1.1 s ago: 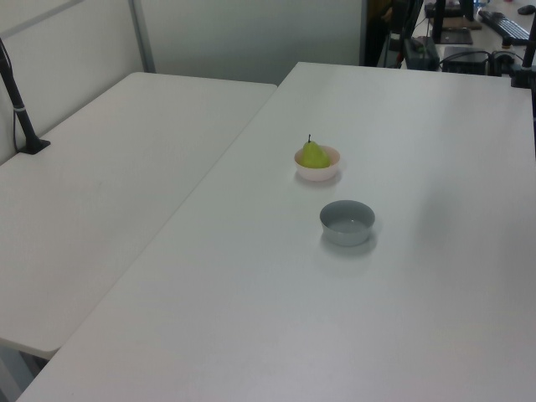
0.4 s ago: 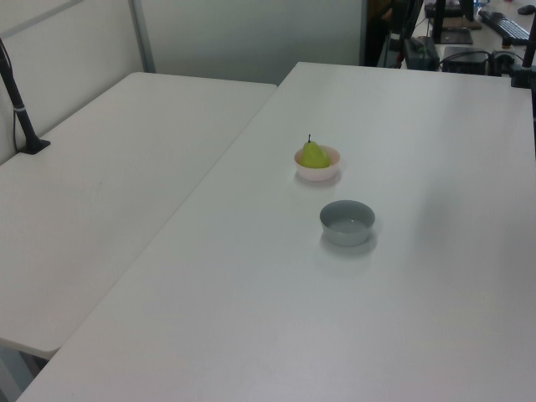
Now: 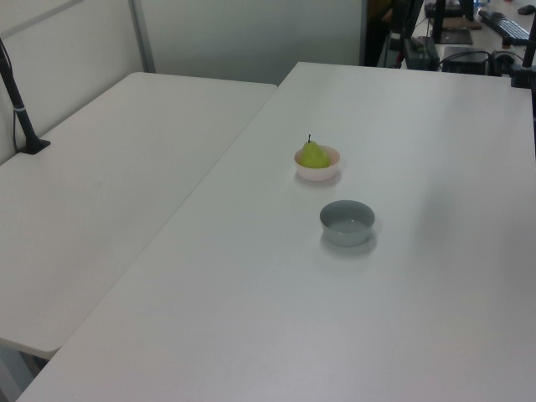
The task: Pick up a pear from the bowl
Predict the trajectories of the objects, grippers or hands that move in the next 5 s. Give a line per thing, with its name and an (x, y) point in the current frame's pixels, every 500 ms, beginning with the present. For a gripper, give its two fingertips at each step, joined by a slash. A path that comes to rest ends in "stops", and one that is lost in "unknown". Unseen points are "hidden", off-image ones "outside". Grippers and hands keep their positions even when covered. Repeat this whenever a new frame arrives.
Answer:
green pear: (314, 157) (314, 157) (314, 157) (314, 157) (314, 157) (314, 158) (313, 158) (314, 151) (325, 124) (350, 95) (368, 74)
gripper: (405, 39)/(395, 50) (392, 43)/(388, 57) (356, 69)/(347, 84) (338, 106)/(325, 122) (324, 125)/(311, 143) (321, 136)/(308, 154) (314, 149)/(306, 159) (312, 145)/(305, 155) (322, 112)/(315, 122) (351, 83)/(346, 92) (367, 63)/(365, 71)

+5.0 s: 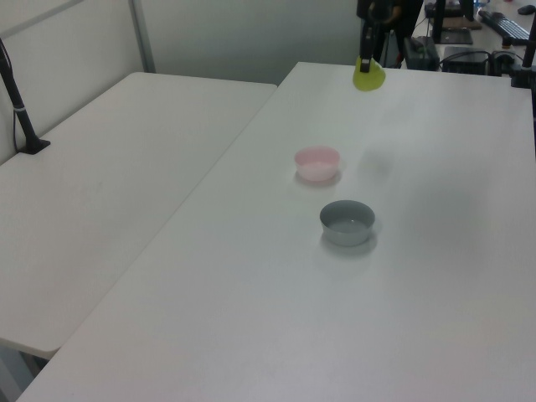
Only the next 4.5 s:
green pear: (368, 75) (365, 71) (372, 93) (373, 106) (372, 112) stops
gripper: (366, 64)/(364, 72) (365, 60)/(362, 68) (374, 83)/(370, 91) (373, 99)/(369, 107) (373, 100)/(369, 109) (374, 87)/(366, 103) (383, 66)/(376, 82) (398, 45)/(389, 59) (408, 32)/(395, 45) (406, 43)/(397, 56)

